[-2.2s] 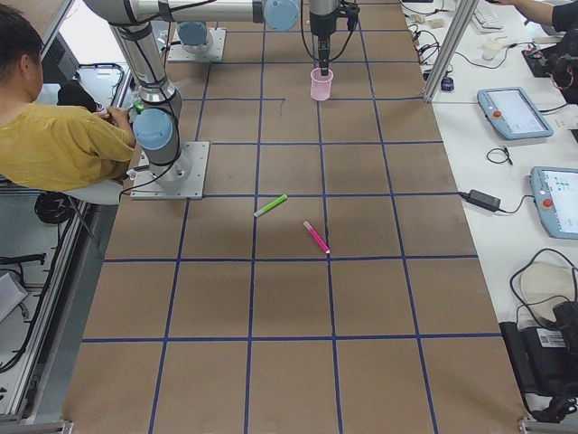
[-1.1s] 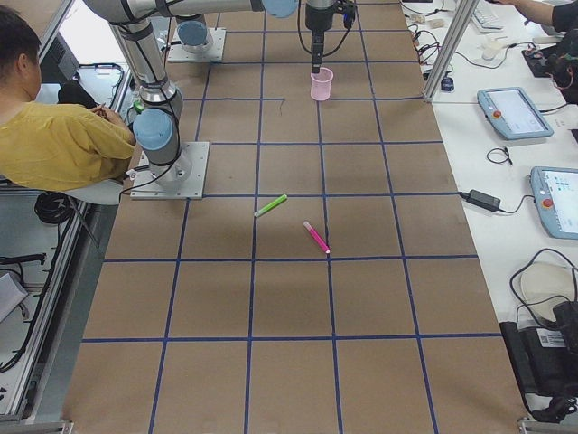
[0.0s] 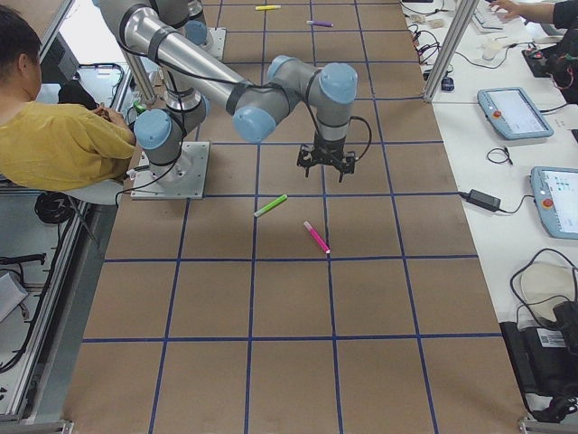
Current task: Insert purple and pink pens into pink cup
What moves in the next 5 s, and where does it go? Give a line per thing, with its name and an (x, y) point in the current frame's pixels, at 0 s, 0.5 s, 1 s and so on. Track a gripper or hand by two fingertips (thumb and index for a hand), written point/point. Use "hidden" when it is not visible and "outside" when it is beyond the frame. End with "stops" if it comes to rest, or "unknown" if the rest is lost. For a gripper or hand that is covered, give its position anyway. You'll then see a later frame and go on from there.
pink pen: (316, 238) (316, 238) (316, 238) (316, 238) (316, 238) (319, 228) (327, 201) (331, 169) (329, 128) (327, 88) (325, 68)
hand on the right: (501, 17)/(490, 6) (497, 16)/(487, 7) (497, 11)/(488, 5) (499, 5)/(491, 2) stops
robot's left gripper: outside outside outside outside outside outside outside outside (326, 4)/(321, 14) (328, 12)/(323, 22) (327, 18)/(324, 28)
robot's right gripper: (309, 177)/(340, 181) (315, 223)/(342, 216) (312, 237)/(333, 225) (309, 241)/(326, 231) (309, 241)/(323, 234) (314, 238)/(319, 236) (320, 226)/(324, 224) (333, 154)/(338, 152) (329, 91)/(333, 90) (329, 69)/(333, 67) (323, 71)/(327, 69)

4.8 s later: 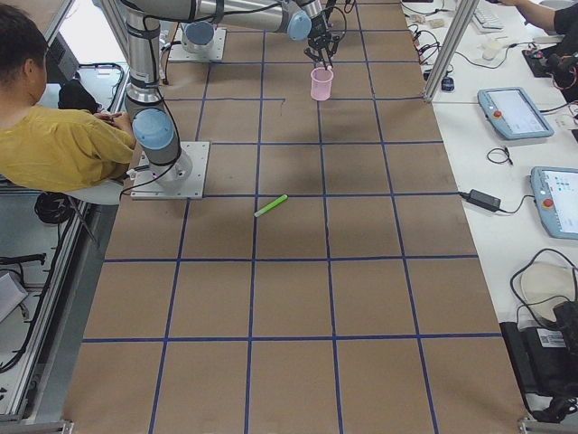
pink pen: (326, 65) (325, 71) (323, 78) (322, 84) stops
purple pen: hidden hidden hidden (320, 24) hidden hidden (346, 15) (341, 29) (336, 42) (331, 56) (331, 57)
robot's left gripper: (328, 15)/(324, 26) (326, 21)/(324, 29) (325, 24)/(324, 28) (326, 25)/(325, 27) (331, 15)/(331, 17) (341, 12)/(342, 14) (349, 17)/(349, 18) (339, 36)/(340, 37) (335, 46)/(336, 47) (336, 52)/(337, 53) (335, 53)/(336, 54)
robot's right gripper: (325, 70)/(329, 68) (321, 72)/(324, 70) (318, 74)/(324, 71) (314, 72)/(334, 62) (327, 70)/(351, 61) (332, 73)/(358, 71) (325, 65)/(345, 74) (324, 51)/(333, 66) (321, 48)/(325, 65) stops

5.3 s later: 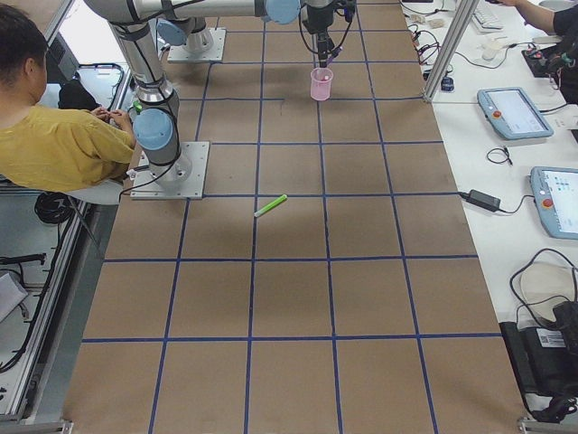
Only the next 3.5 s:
purple pen: (331, 58) (330, 62) (328, 67) (325, 75) (323, 80) stops
robot's left gripper: (335, 55)/(336, 56) (335, 59)/(336, 60) (334, 60)/(336, 62) (332, 53)/(338, 59) (334, 36)/(340, 43) (322, 2)/(325, 12) outside outside

